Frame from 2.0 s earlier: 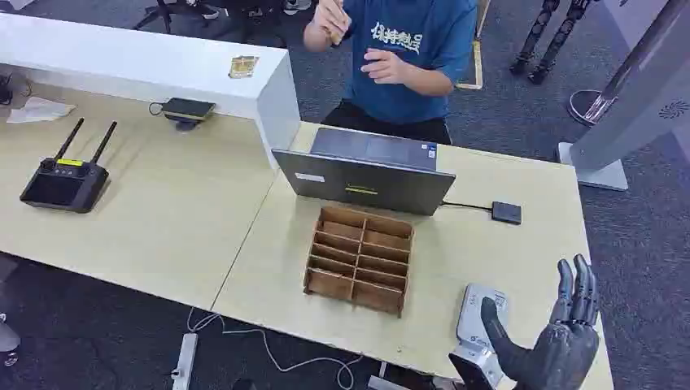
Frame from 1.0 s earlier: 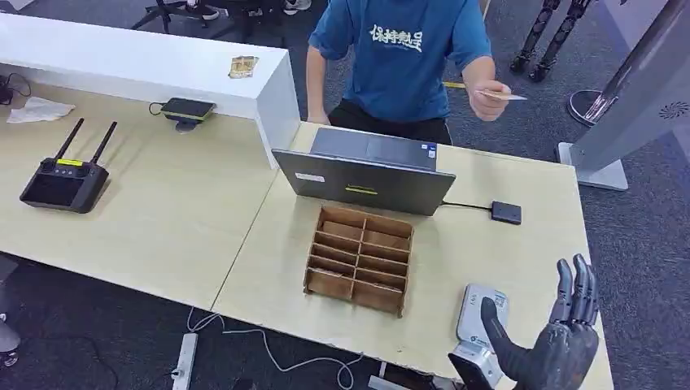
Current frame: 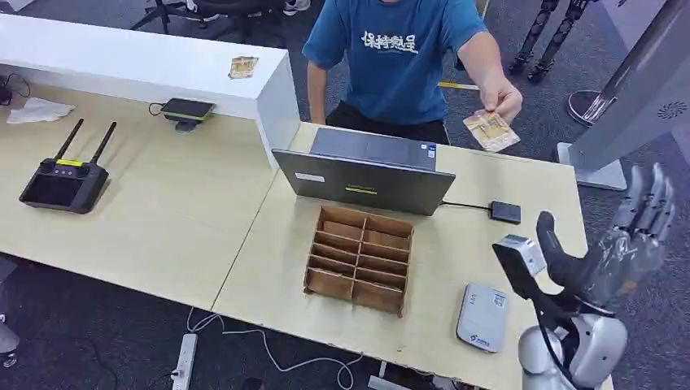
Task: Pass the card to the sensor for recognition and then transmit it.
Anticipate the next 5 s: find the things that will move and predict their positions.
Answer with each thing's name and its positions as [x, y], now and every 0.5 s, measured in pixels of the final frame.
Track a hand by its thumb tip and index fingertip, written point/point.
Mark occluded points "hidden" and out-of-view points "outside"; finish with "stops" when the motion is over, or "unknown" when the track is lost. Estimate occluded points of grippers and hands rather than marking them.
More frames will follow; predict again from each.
gold card: [492, 130] [507, 130] [523, 129] [524, 135] [525, 135] [529, 123] [532, 113] [538, 117] [551, 126] [560, 190] [573, 233]
robot hand: [544, 214]/[635, 167] [537, 181]/[603, 118] [530, 147]/[570, 69] [525, 145]/[557, 63] [526, 147]/[561, 67] [531, 131]/[548, 91] [535, 120]/[540, 107] [538, 119]/[547, 107] [555, 130]/[570, 122] [565, 193]/[584, 187] [580, 237]/[599, 231]
human hand on the right: [489, 109]/[498, 119] [507, 113]/[515, 122] [524, 117]/[531, 126] [525, 122]/[533, 130] [525, 121]/[533, 130] [530, 114]/[535, 123] [528, 109]/[532, 120] [487, 165]/[499, 169] stops

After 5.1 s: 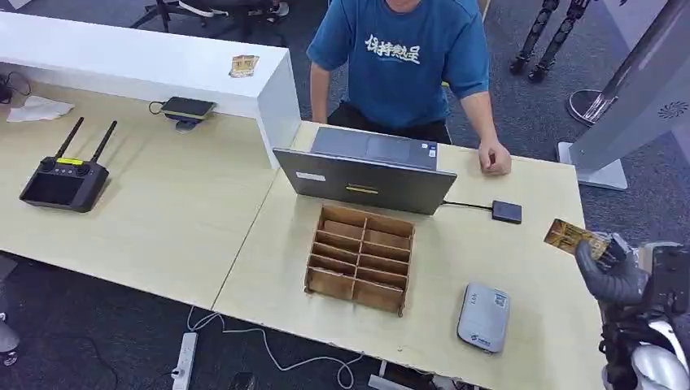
gold card: [576, 240] [553, 264] [512, 298] [502, 304] [513, 301] [514, 300] [496, 304] [484, 310] [484, 308] [495, 309] [495, 310]
robot hand: [583, 245]/[602, 238] [560, 269]/[575, 260] [518, 302]/[530, 292] [507, 308]/[518, 298] [518, 305]/[529, 295] [520, 304]/[530, 294] [501, 307]/[511, 297] [491, 312]/[499, 301] [490, 309]/[499, 298] [502, 308]/[509, 298] [503, 309]/[508, 299]

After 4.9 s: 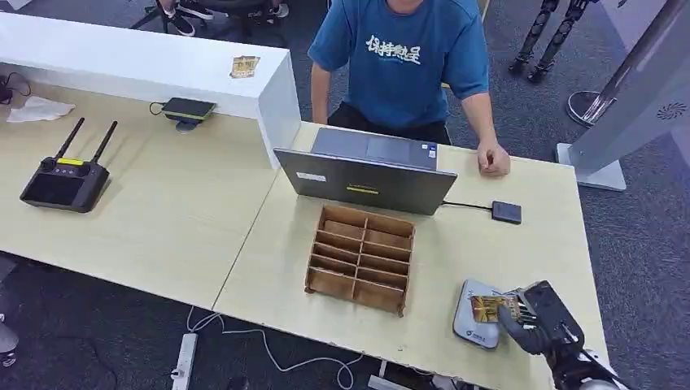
gold card: [495, 309] [497, 312] [493, 318] [491, 307] [510, 260] [531, 232] [555, 179] [557, 122] [530, 107] [398, 58] [292, 52]
robot hand: [502, 308]/[509, 298] [503, 311]/[507, 300] [500, 316]/[502, 303] [499, 307]/[502, 293] [516, 262]/[521, 249] [535, 236]/[542, 223] [558, 184]/[567, 171] [558, 133]/[572, 115] [530, 129]/[553, 99] [517, 130]/[569, 77] [521, 132]/[588, 74]
human hand on the right: [483, 166]/[494, 170] [484, 166]/[495, 170] [484, 166]/[495, 170] [484, 166]/[495, 170] [484, 166]/[495, 170] [481, 144]/[488, 150] [498, 126]/[512, 140] [534, 114]/[537, 132] [515, 96]/[513, 113] [399, 54]/[395, 71] [302, 46]/[296, 61]

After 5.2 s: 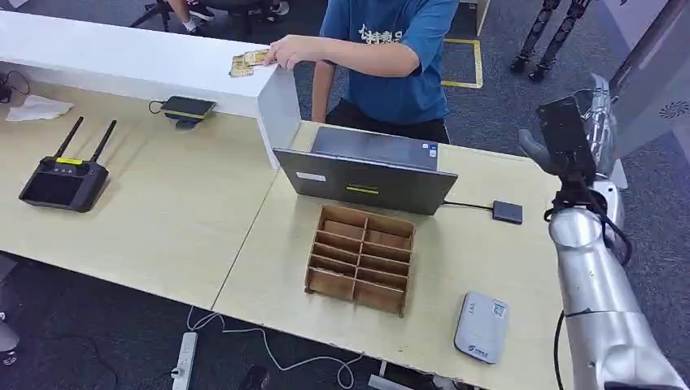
robot hand: [523, 133]/[593, 75] [515, 164]/[590, 104] [502, 223]/[577, 163] [484, 274]/[551, 218] [454, 303]/[513, 245] [425, 331]/[475, 272] [404, 337]/[442, 278] [389, 327]/[412, 270] [374, 317]/[381, 261] [379, 310]/[382, 254] [389, 308]/[389, 252]
human hand on the right: [272, 48]/[264, 61] [344, 55]/[335, 52] outside outside outside outside outside outside outside outside outside

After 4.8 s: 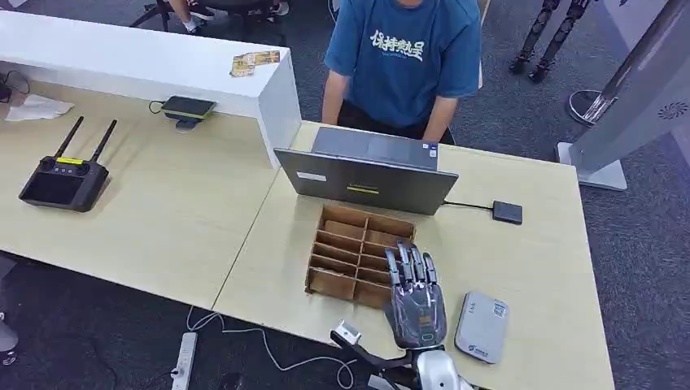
robot hand: [387, 307]/[389, 251] [392, 309]/[389, 254] [396, 312]/[389, 259] [386, 310]/[387, 248] [384, 306]/[386, 244] [382, 311]/[384, 250] [382, 319]/[381, 261] [382, 320]/[381, 263] [382, 319]/[381, 262] [383, 316]/[379, 259] [382, 314]/[378, 256]

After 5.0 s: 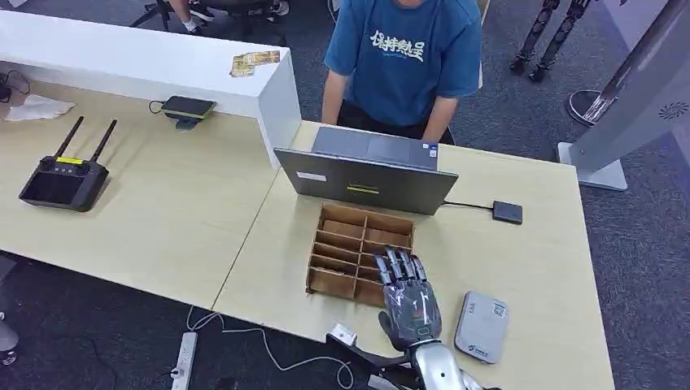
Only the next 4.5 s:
brown card: hidden hidden hidden [379, 273] [380, 276] [392, 271] [447, 235] [503, 189] hidden hidden
robot hand: [382, 314]/[378, 256] [381, 311]/[378, 254] [382, 308]/[377, 253] [384, 287]/[383, 273] [383, 286]/[382, 271] [393, 278]/[392, 263] [448, 240]/[449, 228] [505, 190]/[507, 178] [523, 137]/[528, 124] [515, 88]/[525, 74]
human hand on the right: outside outside outside outside outside outside [416, 144]/[419, 153] [431, 113]/[431, 126] [465, 90]/[467, 103] [505, 85]/[515, 94]

